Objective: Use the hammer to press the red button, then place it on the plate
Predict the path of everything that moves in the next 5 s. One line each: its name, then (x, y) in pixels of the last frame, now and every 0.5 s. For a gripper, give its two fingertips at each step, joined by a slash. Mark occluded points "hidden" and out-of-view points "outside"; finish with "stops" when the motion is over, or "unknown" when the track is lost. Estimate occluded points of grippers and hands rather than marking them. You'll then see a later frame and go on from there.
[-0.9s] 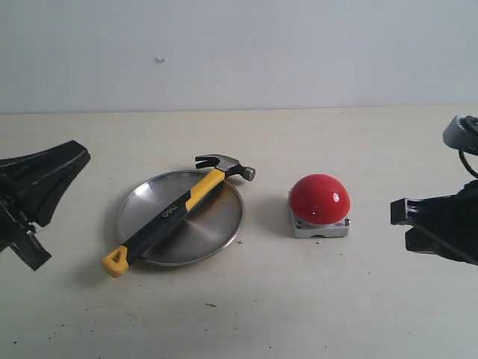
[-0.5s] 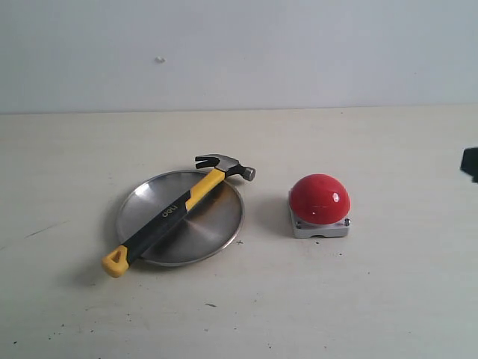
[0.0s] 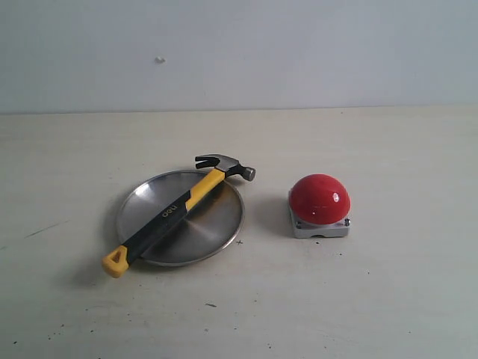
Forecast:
robot's right gripper: outside (453, 165)/(453, 165) (452, 166)/(453, 166) (459, 156)/(459, 157) outside outside outside stops

